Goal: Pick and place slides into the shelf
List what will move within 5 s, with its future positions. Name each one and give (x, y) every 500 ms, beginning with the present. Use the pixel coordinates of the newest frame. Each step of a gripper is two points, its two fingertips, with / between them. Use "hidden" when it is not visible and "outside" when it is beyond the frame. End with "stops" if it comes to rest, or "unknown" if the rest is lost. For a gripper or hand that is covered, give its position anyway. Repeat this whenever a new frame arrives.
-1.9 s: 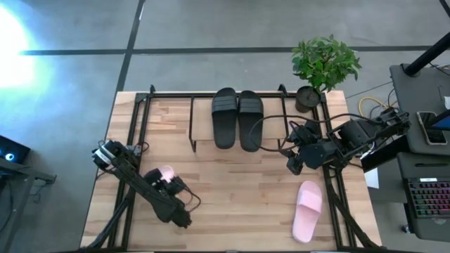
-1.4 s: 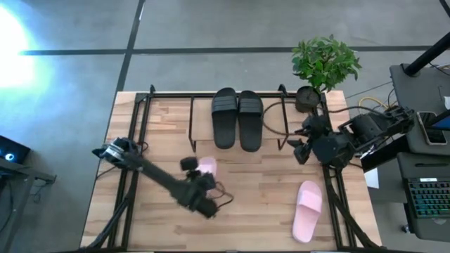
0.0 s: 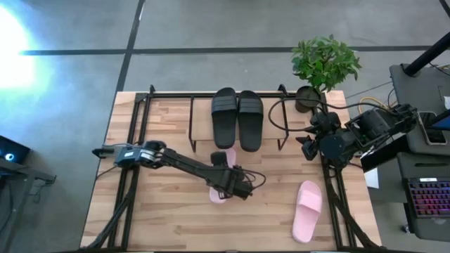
pink slide sandal: (307, 212) (307, 212) (307, 212) (307, 212) (308, 209) (308, 204) (309, 200) (285, 193) (261, 186) (251, 182) (250, 179)
robot's left gripper: (222, 167)/(223, 174) (220, 171)/(222, 180) (208, 179)/(211, 188) (198, 184)/(201, 193) (193, 187)/(195, 196) (193, 186)/(195, 195) (192, 186)/(195, 194) (189, 189)/(194, 196) (187, 182)/(190, 186) stops
robot's right gripper: (296, 138)/(304, 130) (298, 149)/(304, 140) (310, 194)/(314, 186) (316, 223)/(320, 213) (314, 217)/(321, 207) (311, 203)/(318, 194) (312, 187)/(313, 185) (281, 182)/(281, 182) (258, 167)/(258, 167) (255, 167)/(256, 165) (250, 168)/(253, 163)

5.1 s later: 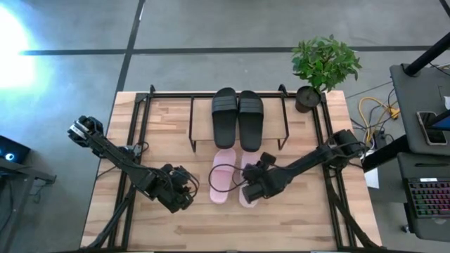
pink slide sandal: (250, 179) (248, 184) (247, 189) (247, 189) (247, 189) (247, 189) (246, 187) (243, 183) (240, 176) (240, 176) (247, 176)
robot's left gripper: (188, 184)/(191, 188) (189, 185)/(192, 189) (190, 186)/(193, 190) (194, 198)/(197, 202) (196, 196)/(198, 198) (200, 193)/(201, 193) (203, 190)/(203, 191) (204, 189)/(204, 190) (202, 189)/(203, 189) (206, 176)/(206, 176) (214, 172)/(215, 172)
robot's right gripper: (250, 171)/(254, 165) (252, 180)/(255, 173) (248, 189)/(250, 181) (256, 219)/(257, 217) (249, 219)/(249, 219) (244, 227)/(244, 227) (249, 219)/(249, 219) (253, 195)/(253, 195) (257, 183)/(257, 183) (264, 189)/(264, 189) (264, 188)/(264, 188)

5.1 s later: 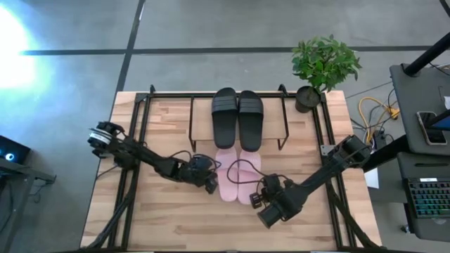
pink slide sandal: (226, 174) (227, 174) (227, 174) (227, 174) (227, 174) (227, 174) (227, 174) (227, 174) (227, 170) (225, 158) (223, 151)
pink slide sandal: (248, 176) (249, 176) (248, 168) (248, 161) (247, 154) (245, 148) stops
robot's left gripper: (217, 175)/(217, 175) (206, 176)/(207, 176) (199, 176)/(200, 177) (198, 176)/(198, 177) (198, 176)/(198, 177) (198, 178)/(198, 179) (206, 195)/(206, 195) (230, 212)/(230, 213) (230, 206)/(230, 206) (232, 188)/(232, 188) (230, 176)/(231, 177)
robot's right gripper: (264, 188)/(264, 188) (259, 211)/(259, 211) (249, 211)/(249, 211) (254, 190)/(254, 190) (249, 174)/(249, 174) (247, 190)/(247, 190) (250, 192)/(250, 192) (258, 194)/(258, 194) (267, 187)/(267, 187) (270, 183)/(270, 183) (271, 183)/(271, 183)

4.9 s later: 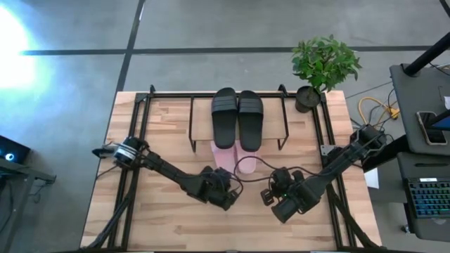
robot's left gripper: (230, 179)/(230, 180) (231, 178)/(232, 178) (208, 185)/(209, 185) (208, 171)/(208, 171) (207, 157)/(208, 156) (212, 153)/(212, 152) (216, 151)/(217, 150) (217, 152)/(218, 152) (216, 183)/(217, 183) (219, 192)/(220, 193) (220, 192)/(221, 193)
robot's right gripper: (271, 183)/(271, 183) (272, 182)/(272, 182) (271, 182)/(271, 182) (271, 181)/(271, 181) (271, 181)/(271, 181) (271, 181)/(271, 181) (272, 182)/(272, 182) (273, 184)/(273, 184) (260, 192)/(260, 192) (254, 183)/(254, 183) (252, 178)/(252, 178)

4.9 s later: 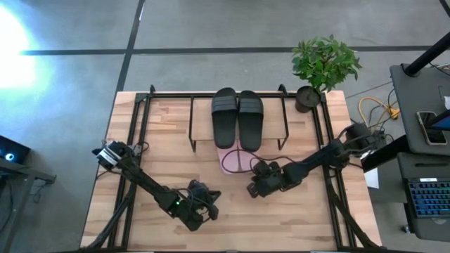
pink slide sandal: (227, 149) (227, 149) (227, 149) (227, 149) (227, 144) (226, 138) stops
robot's left gripper: (220, 192)/(221, 193) (220, 192)/(221, 193) (228, 185)/(228, 185) (235, 178)/(235, 179) (234, 170)/(234, 171) (232, 170)/(232, 170) (212, 177)/(212, 178) (207, 183)/(208, 183) (207, 183)/(208, 184) (210, 186)/(210, 187) (223, 163)/(223, 164)
robot's right gripper: (252, 179)/(252, 179) (250, 169)/(250, 169) (248, 184)/(248, 184) (261, 185)/(261, 185) (262, 184)/(262, 184) (263, 184)/(263, 184) (251, 182)/(251, 182) (247, 170)/(247, 170) (246, 165)/(246, 165) (245, 180)/(245, 180) (237, 170)/(237, 170)

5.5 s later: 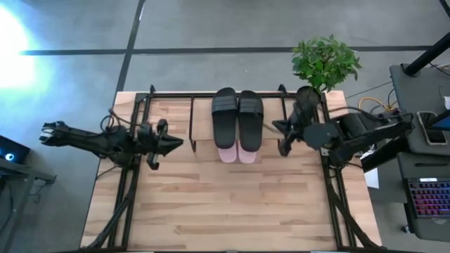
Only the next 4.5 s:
robot's left gripper: (183, 140)/(183, 141) (165, 138)/(165, 138) (168, 146)/(168, 147) (170, 146)/(170, 147) (172, 149)/(172, 149) (177, 156)/(177, 156) (177, 139)/(177, 139) stops
robot's right gripper: (272, 122)/(272, 122) (283, 129)/(283, 129) (289, 133)/(289, 133) (291, 147)/(291, 147) (286, 151)/(286, 151) stops

